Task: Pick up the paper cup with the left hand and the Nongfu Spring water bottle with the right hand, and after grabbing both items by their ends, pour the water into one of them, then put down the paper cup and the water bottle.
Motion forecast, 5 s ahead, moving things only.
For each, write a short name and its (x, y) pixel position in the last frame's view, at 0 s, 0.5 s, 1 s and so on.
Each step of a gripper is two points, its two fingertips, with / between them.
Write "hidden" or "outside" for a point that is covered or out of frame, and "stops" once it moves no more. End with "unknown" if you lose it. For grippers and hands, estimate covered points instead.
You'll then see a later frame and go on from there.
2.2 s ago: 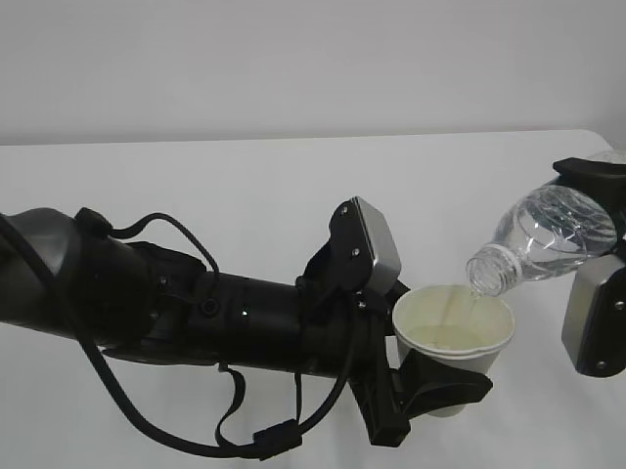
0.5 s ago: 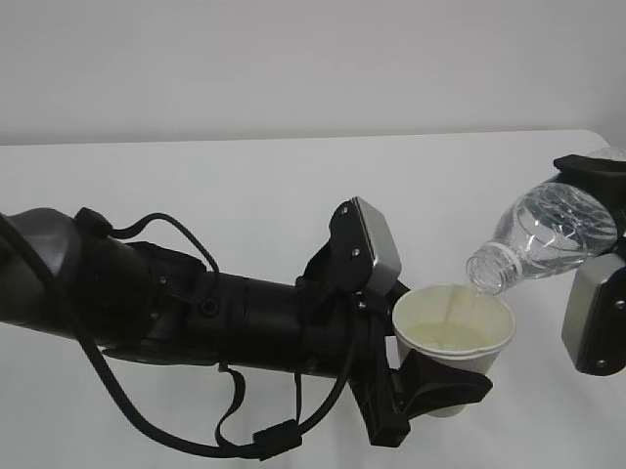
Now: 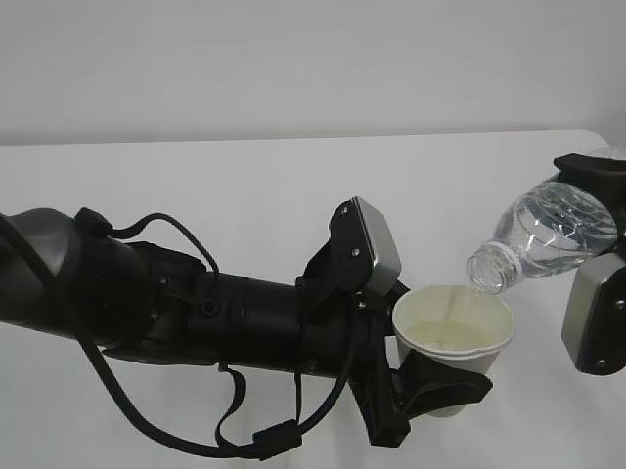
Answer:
clear water bottle with green label: (566, 220) (566, 219) (564, 220) (564, 214) (564, 213) (564, 213) (564, 212) (565, 209) (565, 206) stops
robot's right gripper: (557, 210)/(566, 164) (556, 210)/(565, 164) (554, 209)/(563, 163) (554, 204)/(564, 158) (554, 203)/(564, 157) (554, 202)/(565, 156) (554, 201)/(565, 155) (555, 198)/(566, 152) (555, 197)/(566, 151) stops

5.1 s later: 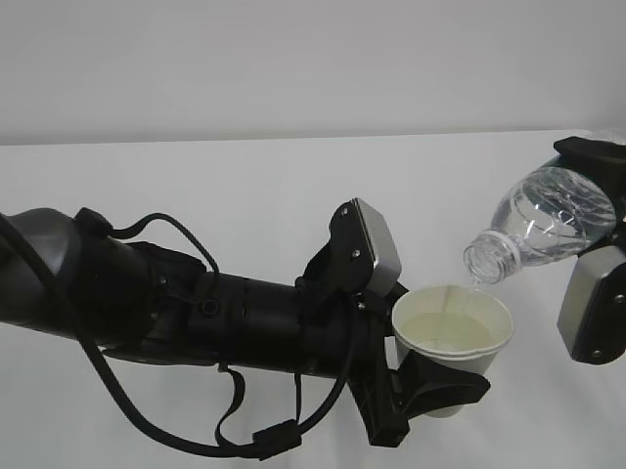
white paper cup: (450, 351) (449, 351) (444, 342) (446, 332) (447, 316) (446, 298) (444, 279) (439, 269) (429, 272) stops
clear water bottle with green label: (565, 204) (565, 204) (567, 199) (575, 186) (585, 183) (594, 190) (603, 196) (611, 257) (617, 271) (606, 267) (592, 264)
robot's left gripper: (452, 326)/(477, 374) (449, 327)/(474, 374) (442, 319)/(470, 363) (448, 307)/(478, 349) (453, 302)/(483, 344) (452, 287)/(484, 324) (444, 261)/(479, 294) (437, 247)/(473, 279) (424, 256)/(458, 288) stops
robot's right gripper: (555, 193)/(567, 147) (555, 193)/(567, 147) (547, 196)/(568, 147) (540, 195)/(574, 148) (535, 195)/(579, 158) (547, 228)/(594, 203) (563, 200)/(612, 182) (564, 260)/(611, 241) (576, 269)/(623, 253) (563, 295)/(608, 279) (548, 291)/(592, 279)

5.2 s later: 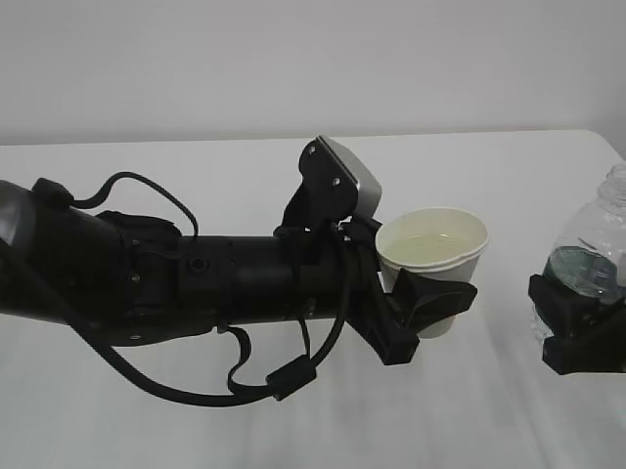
white paper cup: (431, 271) (432, 271) (432, 271) (432, 271) (432, 271) (432, 271) (432, 271) (432, 271) (433, 270) (427, 263) (403, 244)
clear water bottle with green label: (585, 262) (556, 214) (538, 208) (525, 205) (517, 207) (515, 214) (513, 221) stops
robot's left gripper: (428, 252)/(462, 286) (429, 252)/(463, 285) (429, 252)/(463, 285) (429, 252)/(463, 285) (429, 252)/(462, 285) (429, 252)/(462, 285) (429, 252)/(462, 285) (429, 252)/(462, 285) (429, 252)/(462, 285) (432, 249)/(466, 282) (403, 228)/(434, 256)
robot's right gripper: (537, 288)/(579, 276) (509, 241)/(549, 232) (490, 243)/(527, 235) (484, 234)/(520, 227) (480, 231)/(516, 225) (479, 237)/(514, 232) (472, 237)/(520, 229) (480, 247)/(529, 239) (502, 265)/(555, 257) (536, 288)/(592, 285) (565, 266)/outside

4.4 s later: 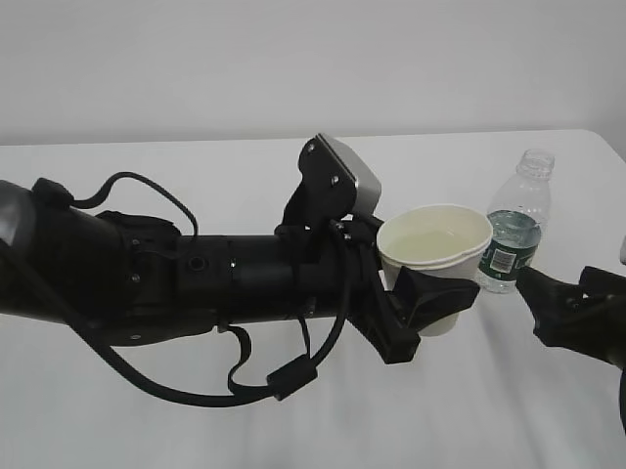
white paper cup: (434, 269) (410, 249) (378, 229) (324, 200) (268, 172) (228, 165) (193, 169) (164, 162) (149, 182) (116, 186) (82, 190)
robot's left gripper: (432, 250)/(465, 283) (414, 236)/(446, 266) (380, 216)/(411, 241) (321, 191)/(348, 209) (262, 160)/(287, 175) (243, 173)/(267, 189) (198, 162)/(223, 174) (165, 154)/(191, 165) (155, 178)/(182, 188) (101, 201)/(134, 208) (73, 190)/(108, 194)
robot's right gripper: (525, 282)/(581, 280) (560, 270)/(620, 257) (563, 278)/(624, 263) (561, 289)/(622, 274) (558, 303)/(619, 285) (558, 303)/(619, 285) (564, 301)/(624, 284) stops

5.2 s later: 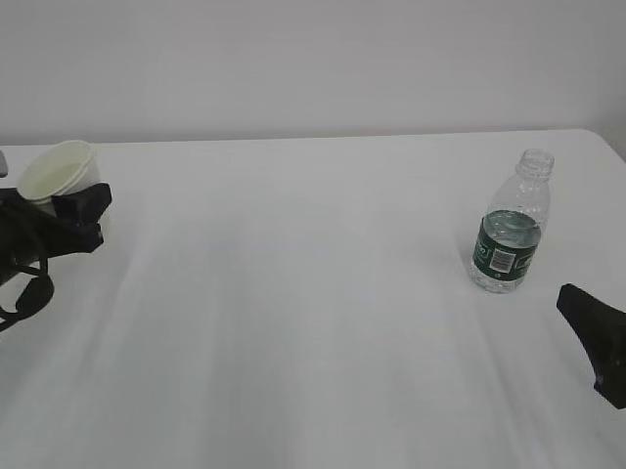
white paper cup: (66, 191) (79, 201) (92, 210) (103, 210) (111, 208) (111, 215) (111, 221) stops
robot's left gripper: (61, 188)/(97, 191) (73, 225)/(107, 227) (82, 212)/(116, 214) (95, 206)/(127, 207) (102, 208)/(133, 209) (102, 214)/(136, 214) (99, 212)/(144, 213) (92, 211)/(139, 211) (89, 223)/(136, 222) (78, 234)/(127, 234) (57, 237)/(107, 241)
robot's right gripper: (566, 299)/outside (567, 298)/outside (567, 299)/outside (567, 298)/outside (567, 298)/outside (567, 298)/outside (567, 298)/outside (567, 298)/outside (566, 298)/outside (566, 298)/outside (561, 287)/(621, 272)

